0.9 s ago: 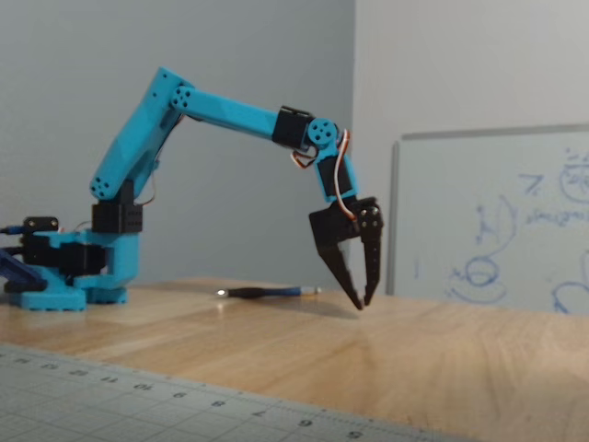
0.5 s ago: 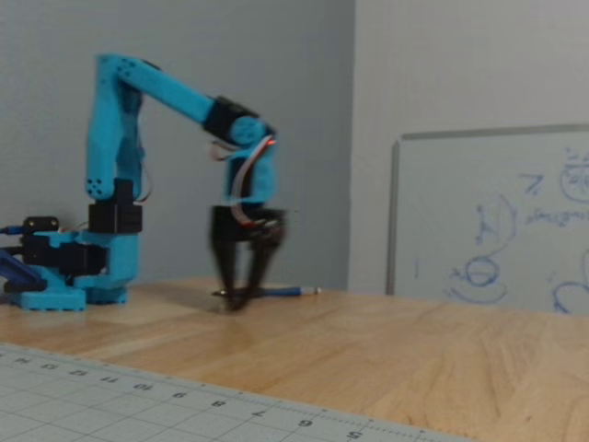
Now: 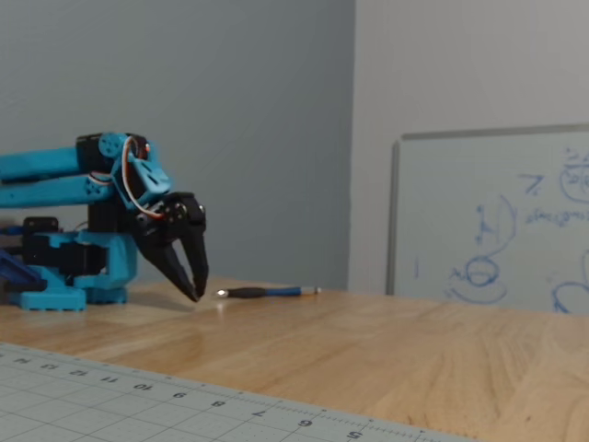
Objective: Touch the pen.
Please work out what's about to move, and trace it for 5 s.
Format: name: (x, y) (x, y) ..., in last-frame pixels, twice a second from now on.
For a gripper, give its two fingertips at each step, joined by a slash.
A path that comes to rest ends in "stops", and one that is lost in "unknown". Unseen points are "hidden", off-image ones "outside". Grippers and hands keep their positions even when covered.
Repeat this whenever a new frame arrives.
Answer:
black robot gripper: (196, 301)/(201, 296) (197, 300)/(202, 296) (217, 272)/(222, 268) (237, 244)/(242, 240) (267, 230)/(272, 226) (281, 246)/(287, 242) (255, 268)/(261, 265) (237, 283)/(244, 280) (236, 283)/(243, 281) (233, 286)/(240, 285) (230, 290)/(237, 288)

